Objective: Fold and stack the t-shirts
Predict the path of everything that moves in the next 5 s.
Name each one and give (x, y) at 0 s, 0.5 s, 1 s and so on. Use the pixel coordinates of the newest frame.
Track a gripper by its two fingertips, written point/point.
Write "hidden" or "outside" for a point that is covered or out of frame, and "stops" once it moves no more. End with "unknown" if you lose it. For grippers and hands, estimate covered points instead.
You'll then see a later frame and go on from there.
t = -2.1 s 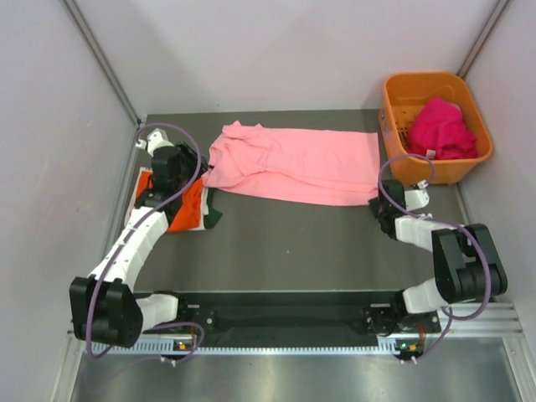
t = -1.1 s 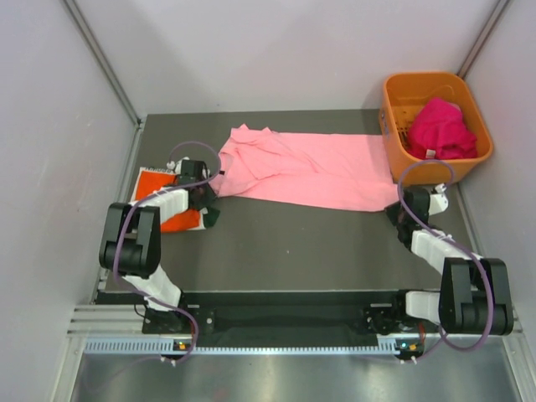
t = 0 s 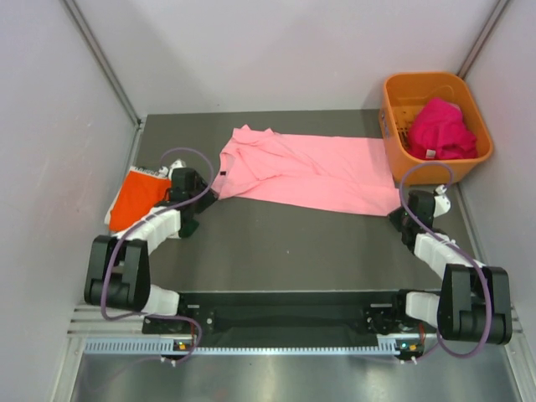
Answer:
robot's left gripper: (209, 200)/(216, 194) (216, 196)/(224, 189) (219, 196)/(225, 190) (220, 193)/(220, 193) (213, 195)/(213, 195) (212, 192)/(213, 192) (210, 199)/(214, 196) (213, 206)/(217, 203) (216, 203)/(216, 203) (206, 195)/(206, 195) (202, 193)/(202, 193)

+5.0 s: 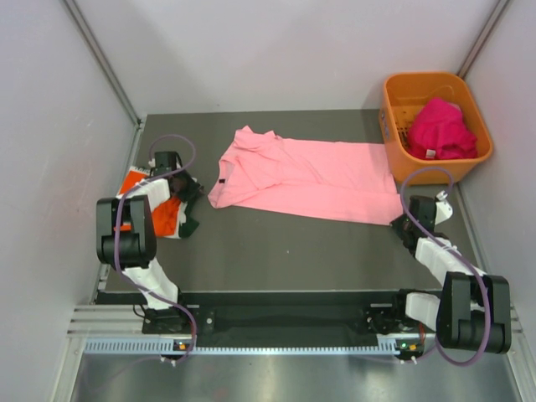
light pink t-shirt: (305, 178) (305, 178) (305, 178) (305, 178) (305, 178) (305, 173) (306, 169) (302, 176) (295, 192) (291, 155) (290, 125)
robot's left gripper: (202, 193)/(202, 193) (205, 199)/(212, 193) (223, 214)/(233, 207) (227, 215)/(234, 206) (226, 203)/(231, 195) (223, 197)/(223, 197) (216, 188)/(216, 188) (198, 135)/(198, 135) (165, 121)/(165, 121) (189, 106)/(189, 106) (200, 124)/(200, 124)
robot's right gripper: (398, 224)/(398, 224) (398, 224)/(398, 224) (398, 224)/(398, 224) (398, 224)/(398, 224) (398, 224)/(398, 224) (399, 219)/(399, 219) (406, 204)/(406, 204) (430, 148)/(430, 148) (445, 144)/(445, 144) (410, 109)/(410, 109) (390, 121)/(390, 121)

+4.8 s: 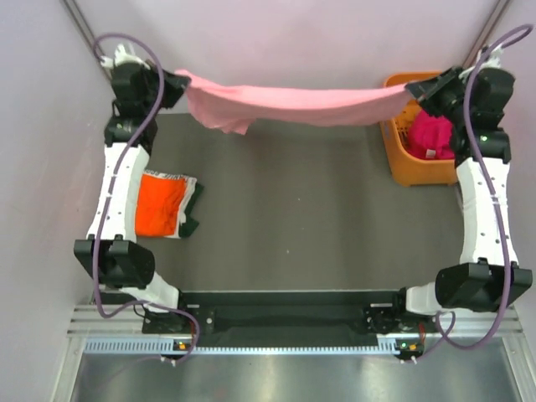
light pink t-shirt: (291, 104) (286, 166) (290, 186) (289, 195) (287, 202) (286, 202) (286, 202) (286, 202) (286, 202) (286, 202) (283, 199)
robot's left gripper: (188, 81)/(188, 81) (208, 181)/(208, 181) (204, 217)/(204, 217) (198, 242)/(208, 233) (181, 210)/(202, 194) (198, 172)/(216, 156) (204, 140)/(222, 126) (213, 148)/(229, 138) (229, 146)/(236, 143) (224, 150)/(224, 150) (205, 151)/(205, 151)
robot's right gripper: (408, 86)/(408, 86) (375, 180)/(375, 180) (384, 219)/(384, 219) (393, 231)/(396, 234) (398, 212)/(407, 218) (367, 175)/(375, 176) (362, 154)/(370, 155) (358, 164)/(366, 164) stops

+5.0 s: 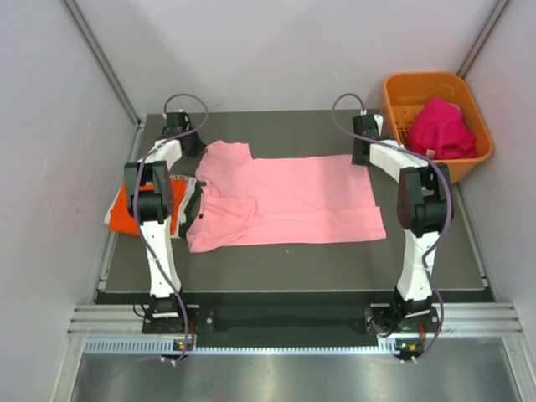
robot's left gripper: (205, 151)/(205, 151) (202, 151)/(204, 150) (199, 150)/(208, 144) (202, 151)/(212, 145) (206, 148)/(217, 143) (211, 148)/(219, 144) (216, 148)/(217, 148) (218, 152)/(218, 152) (223, 149)/(223, 149) (220, 142)/(220, 142) (217, 141)/(217, 141)
robot's right gripper: (361, 163)/(368, 163) (358, 153)/(369, 155) (356, 156)/(367, 157) (359, 156)/(360, 156) (360, 156)/(360, 156) (360, 156)/(360, 156) (360, 156)/(360, 156) (360, 156)/(360, 156) (362, 155)/(362, 155) (364, 155)/(364, 155) (367, 159)/(367, 159)

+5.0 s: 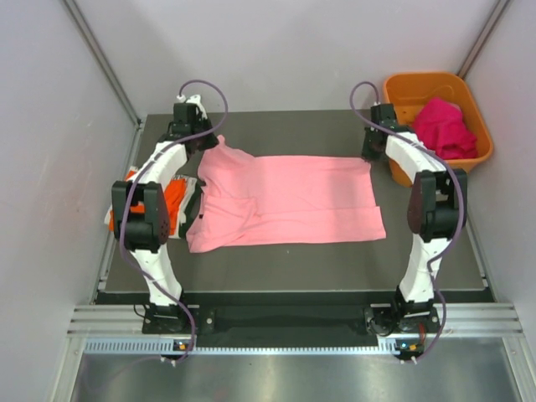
light pink t-shirt: (285, 198) (285, 201) (285, 210) (285, 215) stops
robot's left gripper: (218, 142)/(218, 142) (213, 149)/(213, 149) (203, 175)/(203, 175) (203, 191)/(203, 191) (206, 213)/(206, 213) (199, 230)/(209, 225) (186, 232)/(207, 217) (181, 230)/(201, 211) (181, 229)/(203, 211) (184, 226)/(205, 210) (188, 224)/(210, 208)
robot's right gripper: (368, 160)/(368, 160) (372, 172)/(372, 172) (375, 184)/(375, 184) (377, 190)/(377, 190) (378, 200)/(378, 200) (378, 205)/(387, 210) (358, 181)/(372, 185) (310, 187)/(322, 187) (288, 186)/(299, 185) (305, 191)/(316, 188) (318, 190)/(318, 190)

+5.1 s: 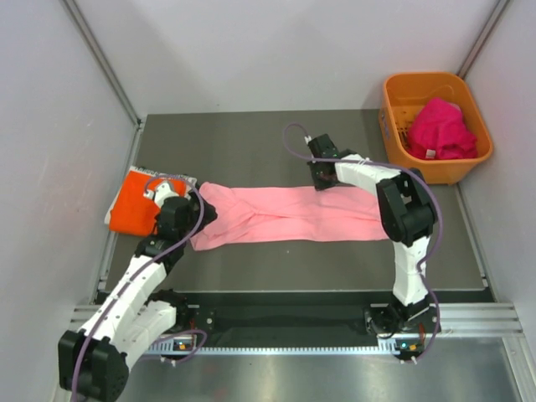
light pink t-shirt: (289, 215) (303, 209) stops
robot's left gripper: (191, 223)/(213, 208) (203, 212)/(225, 198) (208, 203)/(228, 188) (211, 206)/(225, 193) (215, 204)/(225, 195) (221, 203)/(225, 200) (222, 203)/(222, 203) (220, 202)/(220, 202) (219, 199)/(219, 199) (231, 190)/(231, 190) (229, 196)/(229, 196)
robot's right gripper: (323, 188)/(323, 188) (338, 185)/(351, 184) (292, 174)/(305, 173) (262, 178)/(271, 177) (253, 188)/(261, 187) (254, 192)/(263, 191) (259, 198)/(264, 197) (267, 217)/(267, 217) (272, 228)/(282, 224) (249, 199)/(259, 196) (246, 221)/(254, 219)

